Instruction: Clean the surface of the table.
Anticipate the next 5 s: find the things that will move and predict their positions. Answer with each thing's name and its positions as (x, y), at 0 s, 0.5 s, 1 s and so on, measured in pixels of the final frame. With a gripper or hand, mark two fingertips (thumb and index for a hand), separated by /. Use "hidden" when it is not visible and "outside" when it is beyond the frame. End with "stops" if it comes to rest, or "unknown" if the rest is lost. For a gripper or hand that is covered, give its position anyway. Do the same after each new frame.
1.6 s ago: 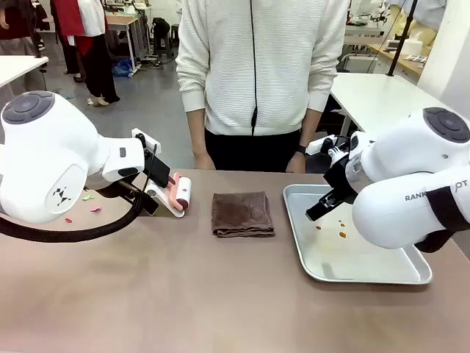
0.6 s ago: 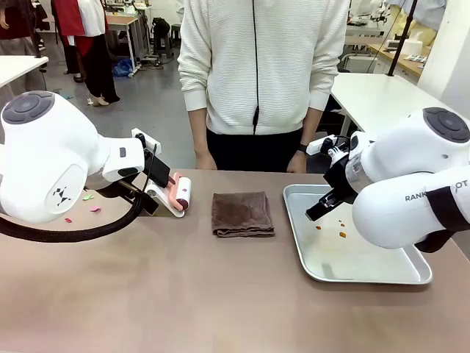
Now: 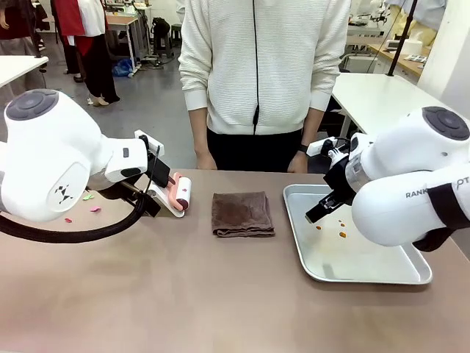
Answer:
robot's left gripper: (155, 216)/(130, 199) (167, 214)/(134, 206) (125, 149)/(96, 162) (0, 117)/outside (4, 107)/outside outside outside (1, 101)/outside (57, 119)/(42, 147) (104, 135)/(88, 160) (106, 138)/(89, 161)
robot's right gripper: (332, 203)/(308, 218) (355, 207)/(326, 206) (399, 168)/(385, 141) outside outside outside outside (426, 183)/(415, 156) (339, 192)/(315, 176) (303, 215)/(274, 204) (302, 218)/(273, 207)

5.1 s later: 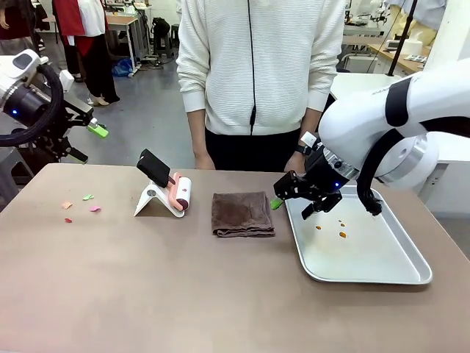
robot's left gripper: (106, 138)/(89, 160) (106, 137)/(89, 160) (106, 137)/(89, 160) (112, 129)/(96, 152) (136, 142)/(119, 160) (151, 154)/(131, 172) (161, 156)/(140, 173) (162, 157)/(140, 173) (164, 159)/(142, 175) (164, 159)/(142, 175) (159, 168)/(155, 171)
robot's right gripper: (301, 217)/(273, 206) (301, 217)/(273, 206) (301, 217)/(273, 206) (291, 204)/(263, 193) (262, 197)/(233, 187) (267, 202)/(237, 195) (267, 203)/(237, 198) (266, 208)/(237, 204) (276, 210)/(246, 208) (274, 214)/(244, 212) (260, 215)/(250, 214)

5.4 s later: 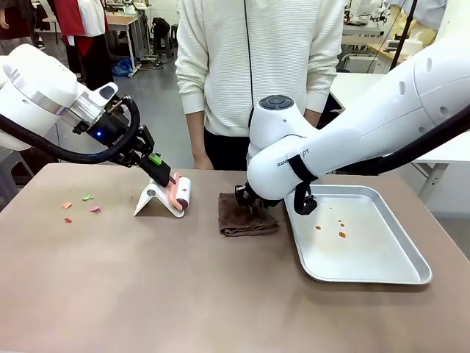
pink lint roller with black handle: (167, 181) (167, 181) (169, 179) (156, 164) (120, 138) (85, 111) (33, 110) (6, 136) (1, 169) stops
brown cloth: (247, 215) (247, 215) (247, 215) (248, 211) (251, 200) (254, 190) (313, 188) (374, 186) (413, 180) (410, 183) (410, 183)
hand on the left: (212, 179)/(206, 190) (213, 180)/(207, 190) (213, 180)/(207, 190) (213, 180)/(207, 190) (213, 179)/(207, 190) (212, 179)/(206, 189) (212, 178)/(206, 188) (212, 176)/(206, 187) (211, 175)/(205, 185) (208, 172)/(203, 182) (199, 168)/(191, 178)
hand on the right: (283, 179)/(289, 190) (283, 179)/(289, 190) (283, 179)/(289, 190) (283, 179)/(288, 190) (283, 179)/(288, 189) (282, 179)/(287, 189) (282, 178)/(287, 189) (280, 177)/(286, 187) (279, 176)/(285, 186) (277, 174)/(283, 185) (275, 174)/(281, 185)
robot's left gripper: (161, 163)/(153, 170) (159, 166)/(154, 170) (159, 165)/(154, 169) (164, 159)/(159, 163) (153, 142)/(149, 147) (78, 90)/(78, 99) outside outside outside stops
robot's right gripper: (258, 213)/(254, 213) (257, 213)/(254, 213) (257, 213)/(255, 212) (257, 213)/(255, 212) (250, 212)/(248, 212) (250, 183)/(249, 181) (315, 176)/(315, 174) (411, 171)/(411, 168) (425, 167)/(426, 164) stops

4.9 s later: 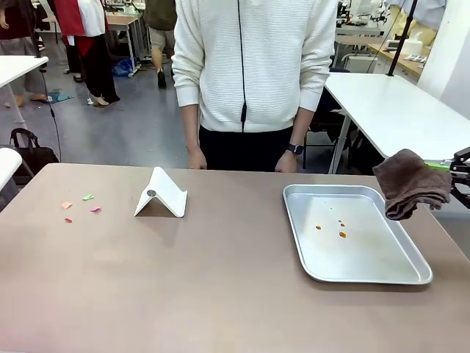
pink lint roller with black handle: (1, 168) (1, 168) (1, 168) (1, 168) (3, 174) (11, 176) (22, 190) (23, 201) (35, 199) (50, 195) (71, 189)
orange paper scrap: (67, 205) (67, 205) (67, 205) (67, 205) (67, 205) (67, 205) (67, 205) (67, 205) hidden hidden (108, 187)
hand on the left: (206, 171)/(201, 180) (172, 159)/(154, 167) (138, 148)/(107, 154) (137, 148)/(107, 154) (136, 148)/(106, 153) (137, 149)/(107, 154) (137, 149)/(108, 155) (146, 143)/(132, 149) (172, 162)/(163, 171) (185, 175)/(179, 185) (183, 183)/(177, 193)
robot's left gripper: outside outside outside outside outside outside outside outside (13, 189)/(9, 195) (32, 185)/(29, 191) (59, 178)/(56, 184)

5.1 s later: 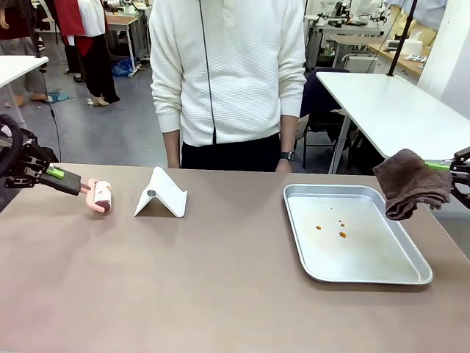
pink lint roller with black handle: (76, 188) (60, 163) (35, 183) (11, 204) (1, 212) stops
brown cloth: (410, 183) (410, 183) (410, 183) (410, 183) (410, 183) (410, 183) (406, 181) (393, 187) (378, 198) (363, 209) (351, 217)
orange paper scrap: (108, 187) (98, 160) hidden hidden hidden hidden hidden hidden hidden hidden hidden
hand on the left: (183, 185)/(177, 195) (189, 179)/(184, 189) (195, 178)/(190, 188) (202, 177)/(196, 188) (207, 176)/(201, 187) stops
hand on the right: (274, 183)/(280, 193) (273, 176)/(280, 187) (279, 177)/(285, 188) (285, 178)/(291, 189) (288, 177)/(294, 188) stops
robot's left gripper: (63, 177)/(59, 183) (41, 152)/(39, 159) outside outside outside stops
robot's right gripper: (424, 170)/(425, 167) (424, 170)/(425, 167) (424, 170)/(425, 167) (424, 170)/(424, 167) (424, 170)/(424, 167) (424, 170)/(424, 167) (421, 169)/(421, 166) (395, 170)/(394, 168) (383, 188)/(381, 187) (362, 203)/(360, 202) (342, 215)/(340, 214)

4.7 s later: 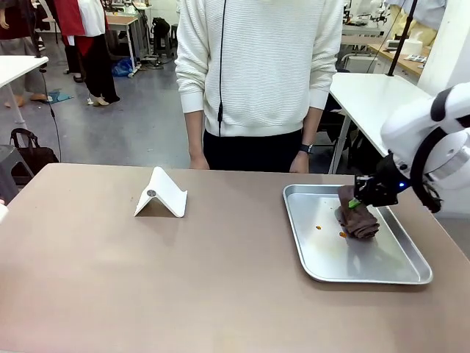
brown cloth: (357, 214) (347, 219) (341, 221) (335, 222) (329, 224) (349, 219) (353, 209) (350, 194) (375, 178) (441, 174) (430, 175)
robot's right gripper: (352, 208)/(351, 207) (336, 219)/(334, 218) (321, 224)/(319, 223) (308, 229)/(306, 229) (323, 225)/(321, 225) (344, 220)/(342, 219) (357, 212)/(355, 211) (347, 182)/(346, 179) (396, 159)/(397, 156) (450, 160)/(452, 157) (439, 158)/(440, 155)

